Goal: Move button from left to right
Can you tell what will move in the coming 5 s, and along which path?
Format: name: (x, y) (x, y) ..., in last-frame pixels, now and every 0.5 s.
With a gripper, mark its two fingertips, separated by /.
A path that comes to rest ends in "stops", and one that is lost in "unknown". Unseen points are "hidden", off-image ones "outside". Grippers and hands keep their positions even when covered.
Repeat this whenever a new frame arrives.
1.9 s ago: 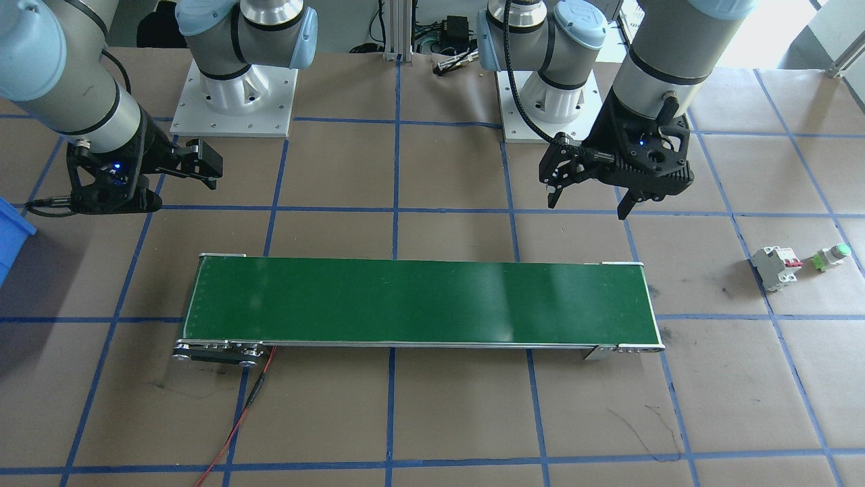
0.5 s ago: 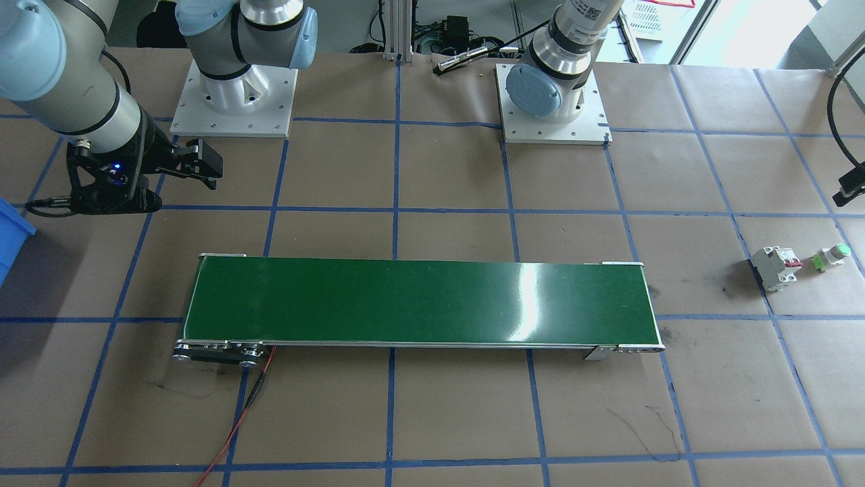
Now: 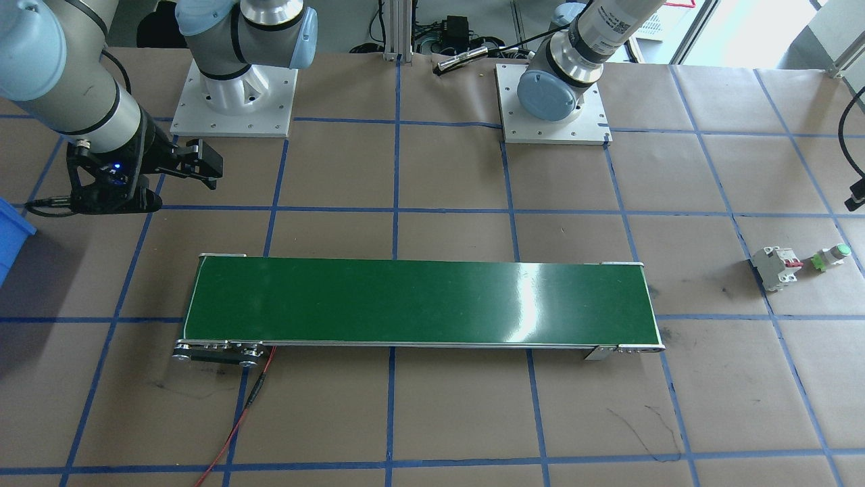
green push button: (828, 257) (828, 257) (828, 257) (829, 257) (830, 255) (831, 253) hidden hidden hidden (640, 296) (625, 296)
robot's left gripper: outside/(854, 207) outside/(845, 238) outside/(838, 265) (834, 275)/(833, 275) (831, 274)/(831, 274) (851, 257)/(851, 257) outside (781, 275)/(781, 275) (676, 296)/(676, 296) (641, 315)/(641, 315) (642, 317)/(636, 317)

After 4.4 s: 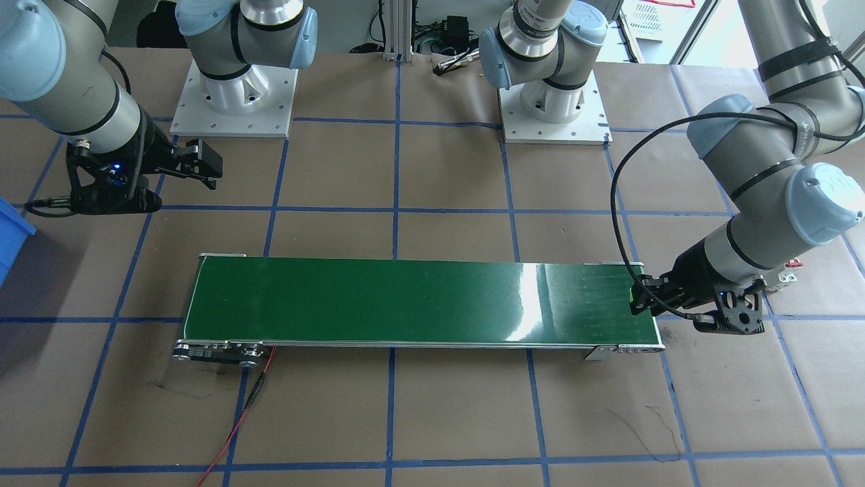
green push button: (643, 296) (629, 296) (615, 296) (599, 296) (565, 295) (532, 293) (496, 292) (449, 291) (402, 289) (359, 288) (315, 286)
robot's left gripper: (645, 312)/(645, 312) (639, 317)/(639, 317) (664, 312)/(619, 314) (633, 291)/(583, 292) (628, 239)/(574, 238) (633, 220)/(577, 219) stops
robot's right gripper: (212, 184)/(149, 187) (212, 184)/(149, 187) (212, 184)/(149, 187) (212, 184)/(149, 187) (212, 184)/(149, 187) (212, 195)/(149, 198) (218, 240)/(157, 241) (248, 263)/(195, 255) (274, 264)/(224, 252) (302, 279)/(253, 261) (318, 300)/(273, 283)

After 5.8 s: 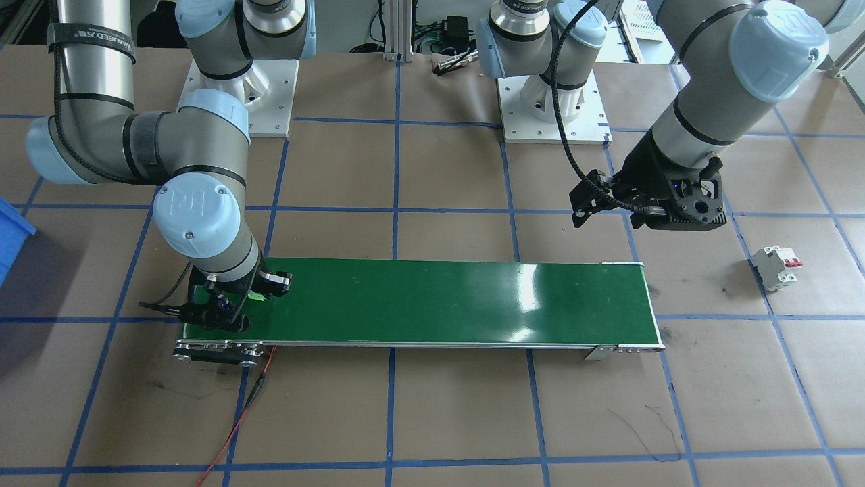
robot's right gripper: (255, 292)/(255, 292) (167, 296)/(167, 296) outside outside outside outside outside outside (114, 189)/(42, 193) (189, 195)/(120, 194) (211, 196)/(144, 194)

